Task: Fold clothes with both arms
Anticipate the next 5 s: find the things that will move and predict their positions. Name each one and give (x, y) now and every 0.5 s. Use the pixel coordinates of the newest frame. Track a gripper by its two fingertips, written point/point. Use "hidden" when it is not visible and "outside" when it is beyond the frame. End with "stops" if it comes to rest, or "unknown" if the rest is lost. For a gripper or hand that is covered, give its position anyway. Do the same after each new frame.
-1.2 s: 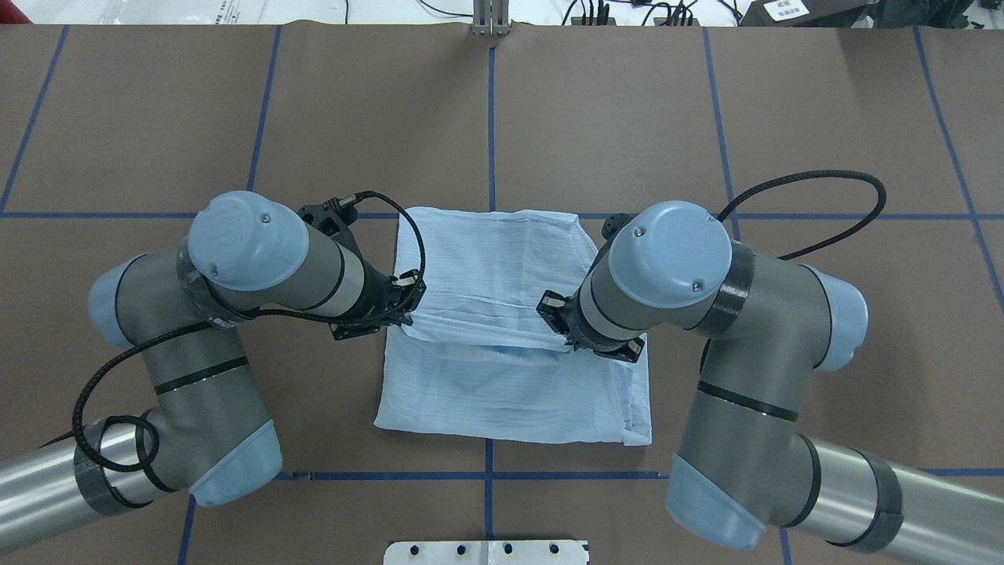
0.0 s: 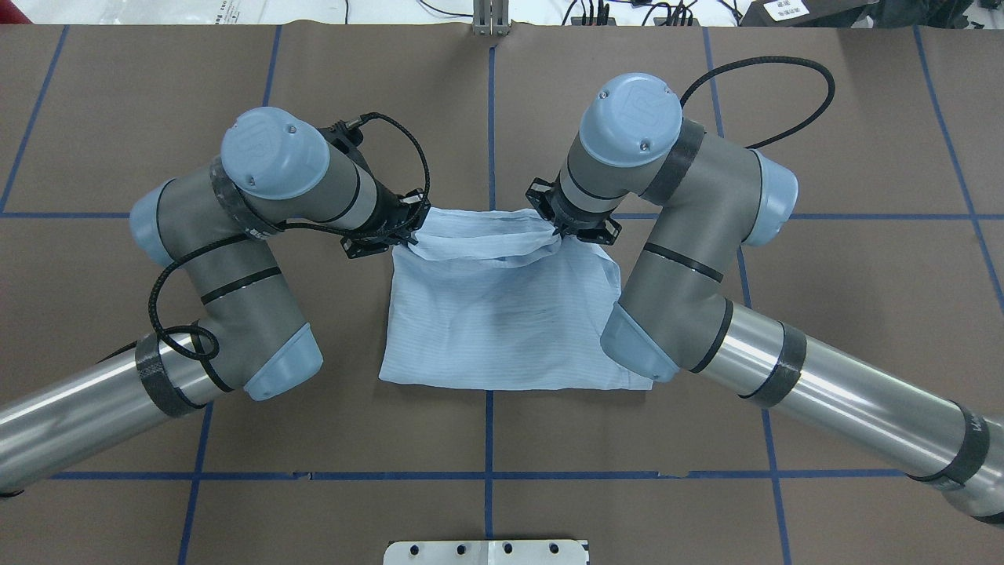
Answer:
robot's left gripper: (412, 240)/(413, 240) (420, 232)/(421, 231) (419, 230)/(420, 230) (416, 225)/(416, 225) (418, 224)/(419, 223) (388, 225)/(430, 197) (333, 202)/(384, 174) (179, 159)/(238, 149) outside/(18, 145) outside outside
robot's right gripper: (559, 233)/(561, 233) (557, 226)/(558, 227) (557, 225)/(558, 226) (553, 221)/(554, 221) (551, 217)/(559, 221) (536, 190)/(578, 215) (543, 180)/(596, 203) (682, 160)/(744, 166) (897, 167)/(960, 161) outside outside

